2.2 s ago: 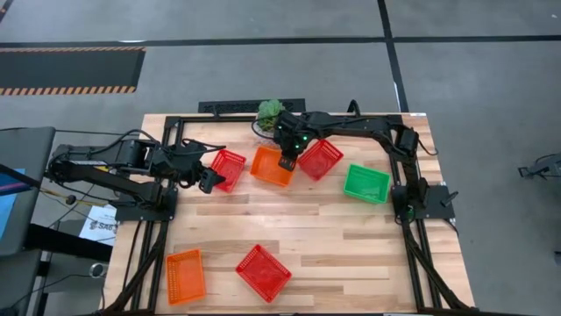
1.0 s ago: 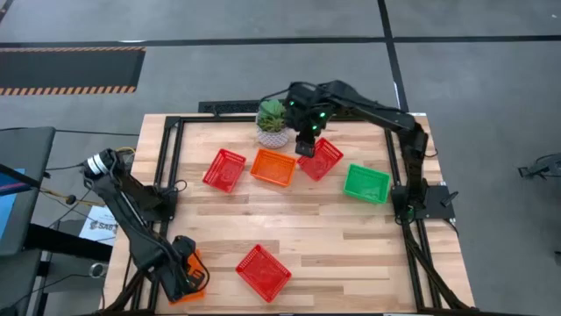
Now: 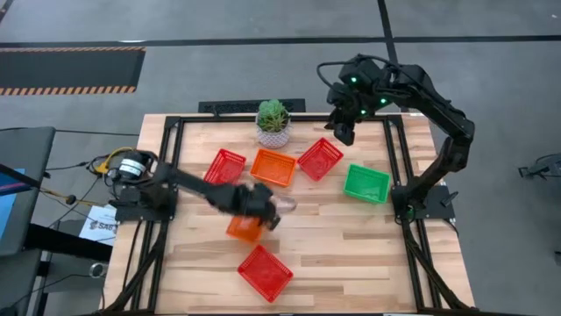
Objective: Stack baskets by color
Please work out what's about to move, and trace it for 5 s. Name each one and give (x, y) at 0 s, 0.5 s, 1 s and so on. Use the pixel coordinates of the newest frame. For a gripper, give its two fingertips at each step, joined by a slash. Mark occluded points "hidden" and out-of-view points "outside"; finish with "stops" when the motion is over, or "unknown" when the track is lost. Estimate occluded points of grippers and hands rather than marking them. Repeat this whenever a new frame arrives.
orange plastic basket: (247, 223) (253, 218) (258, 214) (264, 209) (263, 208) (267, 188) (284, 144) (276, 145) (274, 157) (275, 162) (275, 167)
robot's left gripper: (268, 206)/(268, 206) (267, 190)/(267, 190) (212, 158)/(215, 162) (203, 162)/(209, 168) (202, 162)/(208, 168) (201, 162)/(207, 169) (201, 160)/(207, 167) stops
robot's right gripper: (324, 130)/(326, 123) (328, 137)/(329, 130) (295, 179)/(292, 165) (285, 217)/(274, 206) (284, 212)/(278, 205) (282, 202)/(281, 201) (311, 157)/(311, 157) (290, 162)/(290, 162) (284, 169)/(284, 169) (283, 173)/(283, 172) (281, 176)/(281, 175)

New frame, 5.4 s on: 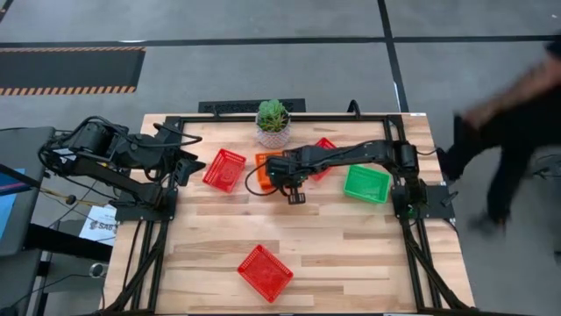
red plastic basket: (266, 273) (266, 273) (266, 273) (263, 276) (252, 290) (241, 304) (234, 312) (234, 312) (234, 312) (242, 311) (274, 290)
robot's left gripper: (198, 159)/(205, 165) (198, 158)/(205, 165) (197, 160)/(204, 166) (201, 167)/(209, 173) (202, 173)/(208, 181) (201, 176)/(207, 185) (197, 188)/(202, 199) (189, 271)/(187, 283) outside outside (257, 304)/(257, 304)
robot's right gripper: (288, 184)/(288, 183) (290, 186)/(289, 183) (289, 187)/(288, 177) (281, 207)/(283, 195) (269, 261)/(272, 250) (273, 271)/(277, 262) (272, 271)/(275, 262) (275, 278)/(278, 268) (275, 278)/(279, 270) (280, 287)/(282, 278) (300, 272)/(303, 263)

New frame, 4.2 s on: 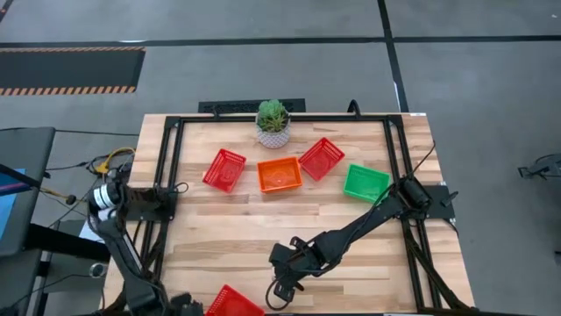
red plastic basket: (234, 312) (248, 310) (292, 277) (319, 258) (319, 258) (319, 258) (316, 258) (302, 197) (318, 156) (323, 152) (324, 155)
robot's left gripper: outside outside (279, 283)/(279, 283) (271, 264)/(271, 264) (232, 222)/(232, 230) (217, 214)/(218, 225) (212, 216)/(213, 227) (205, 200)/(205, 211) (199, 164)/(202, 172) (195, 155)/(199, 162) (196, 155)/(199, 162)
robot's right gripper: (276, 280)/(279, 272) (283, 290)/(284, 281) (311, 253)/(316, 245) (333, 239)/(342, 231) (334, 247)/(346, 237) (326, 250)/(336, 242) (328, 246)/(329, 245) (312, 197)/(312, 197) (335, 158)/(335, 158) (331, 156)/(332, 156) (337, 159)/(337, 160)

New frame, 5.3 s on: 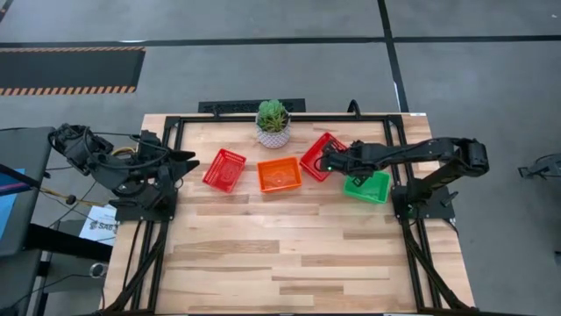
red plastic basket: (224, 170) (224, 170) (224, 170) (224, 170) (231, 182) (248, 205) (268, 231) (280, 246) stops
robot's left gripper: (196, 155)/(199, 162) (195, 156)/(200, 163) (205, 167)/(214, 175) (220, 166)/(229, 173) (225, 181)/(233, 189) (243, 223)/(249, 230) (285, 239)/(287, 245) (254, 240)/(251, 249) (211, 202)/(209, 212) (202, 192)/(201, 201) (203, 194)/(202, 203)
robot's right gripper: (336, 158)/(338, 160) (334, 156)/(340, 161) (319, 150)/(330, 154) (313, 160)/(324, 162) (312, 162)/(324, 164) (311, 171)/(322, 172) (309, 190)/(320, 189) (316, 214)/(326, 209) (282, 231)/(290, 221) (282, 232)/(288, 220) (287, 236)/(292, 224)

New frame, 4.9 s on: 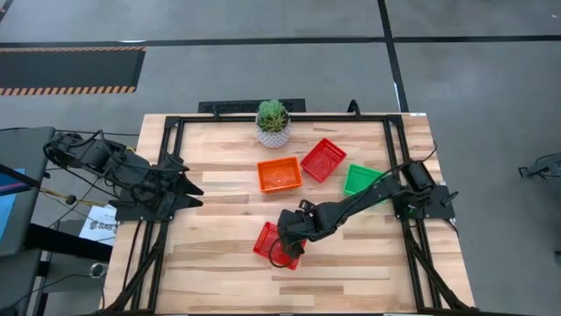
red plastic basket: (280, 246) (285, 243) (301, 209) (317, 174) (327, 149) (329, 137) (334, 136) (330, 150) (328, 154) (326, 158) (325, 160)
robot's left gripper: (203, 194)/(202, 203) (203, 192)/(203, 201) (204, 190)/(204, 200) (204, 188)/(205, 197) (205, 183)/(207, 192) (205, 181)/(207, 189) stops
robot's right gripper: (286, 237)/(291, 225) (296, 234)/(297, 232) (296, 232)/(296, 232) (298, 212)/(298, 212) (340, 159)/(341, 160) (338, 152)/(338, 152) (336, 152)/(337, 152) (335, 164)/(336, 164) (334, 167)/(336, 169) (331, 165)/(336, 170) (329, 161)/(339, 168)

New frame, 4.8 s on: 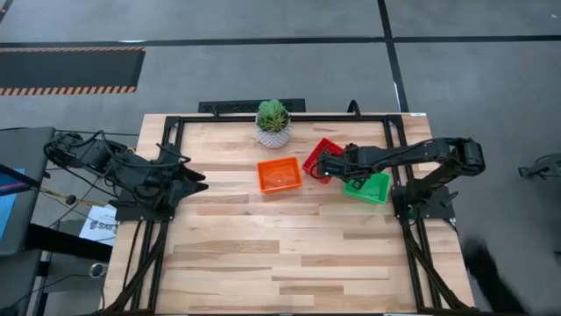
robot's left gripper: (205, 178)/(208, 186) (204, 187)/(206, 194) (205, 180)/(207, 188) (205, 188)/(197, 202) (201, 179)/(193, 191) (198, 184)/(190, 195) (205, 187)/(200, 198) (217, 199)/(212, 209) stops
robot's right gripper: (329, 164)/(338, 170) (323, 158)/(333, 161) (325, 165)/(330, 161) (342, 175)/(340, 161) (367, 178)/(362, 165) (369, 187)/(363, 175) (370, 187)/(365, 175) (359, 195)/(356, 183) (355, 199)/(352, 187) stops

